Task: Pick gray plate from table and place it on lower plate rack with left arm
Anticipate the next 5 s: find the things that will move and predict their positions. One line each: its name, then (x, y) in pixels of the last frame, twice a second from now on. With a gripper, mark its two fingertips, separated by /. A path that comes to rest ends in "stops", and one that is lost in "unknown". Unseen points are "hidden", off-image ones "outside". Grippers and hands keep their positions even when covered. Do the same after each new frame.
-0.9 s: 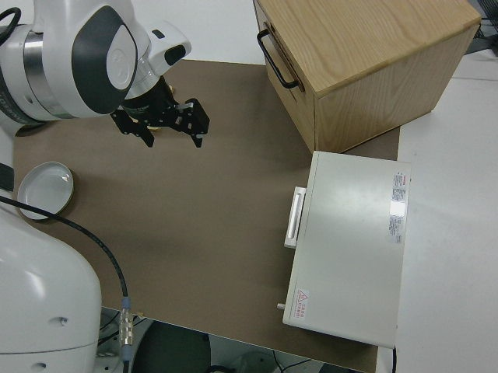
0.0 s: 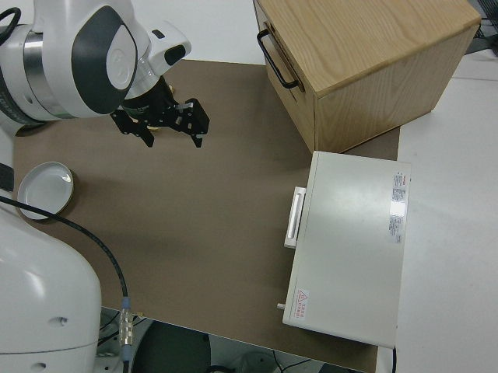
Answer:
gray plate: (46, 190) (46, 190) (46, 190) (46, 190) (46, 190) (47, 190) (47, 190) (48, 189) (50, 184) (48, 170) (40, 161)
left gripper: outside outside outside outside (28, 164)/(5, 170) (30, 172)/(10, 177) (31, 180)/(16, 184) (32, 186)/(21, 188) (29, 183)/(23, 185) (22, 171)/(17, 173) (12, 163)/(7, 164)

